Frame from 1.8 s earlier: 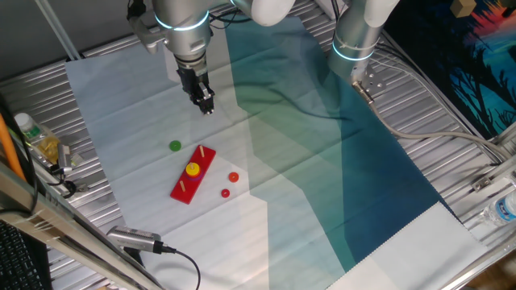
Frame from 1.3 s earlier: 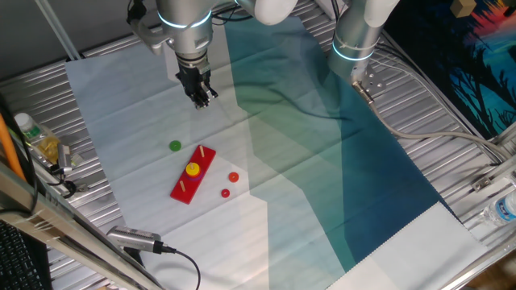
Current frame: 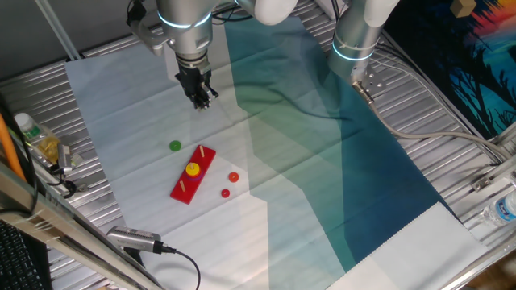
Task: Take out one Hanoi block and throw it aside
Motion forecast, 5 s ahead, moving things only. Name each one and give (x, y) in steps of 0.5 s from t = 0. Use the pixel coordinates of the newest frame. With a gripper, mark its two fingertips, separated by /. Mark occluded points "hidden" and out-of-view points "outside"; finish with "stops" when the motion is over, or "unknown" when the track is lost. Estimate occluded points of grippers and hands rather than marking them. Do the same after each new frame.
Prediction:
gripper: (200, 111)/(199, 110) (202, 123)/(193, 115) (195, 132)/(186, 123) (189, 139)/(180, 130) (185, 150)/(177, 141) (191, 158)/(179, 144) (192, 163)/(180, 149) (194, 167)/(182, 153) (196, 171)/(185, 157) (200, 175)/(189, 161) (198, 174)/(191, 165)

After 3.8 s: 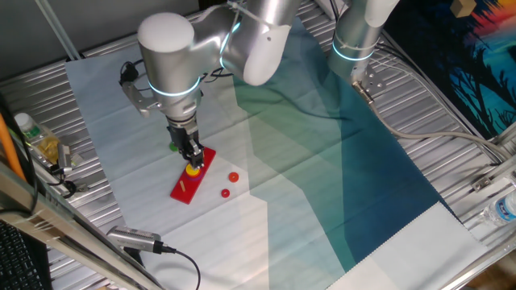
gripper: (196, 169)/(185, 156) (198, 173)/(187, 159) (198, 175)/(190, 165) (198, 174)/(190, 165) (199, 173)/(191, 165) (199, 173)/(191, 164) stops

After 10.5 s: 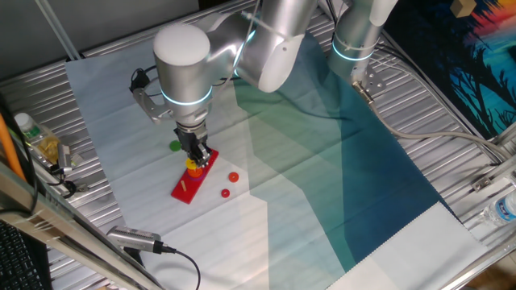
yellow Hanoi disc: (193, 164) (191, 160) (185, 151) (177, 148) (169, 145) (168, 141) (166, 138) (167, 138) (167, 142) (166, 146) (166, 150)
gripper: (199, 167)/(192, 159) (198, 163)/(191, 155) (191, 153)/(184, 146) (181, 148)/(173, 141) (176, 148)/(168, 143) (174, 143)/(167, 138) (173, 141)/(165, 136) (174, 141)/(166, 136) (174, 146)/(166, 141) stops

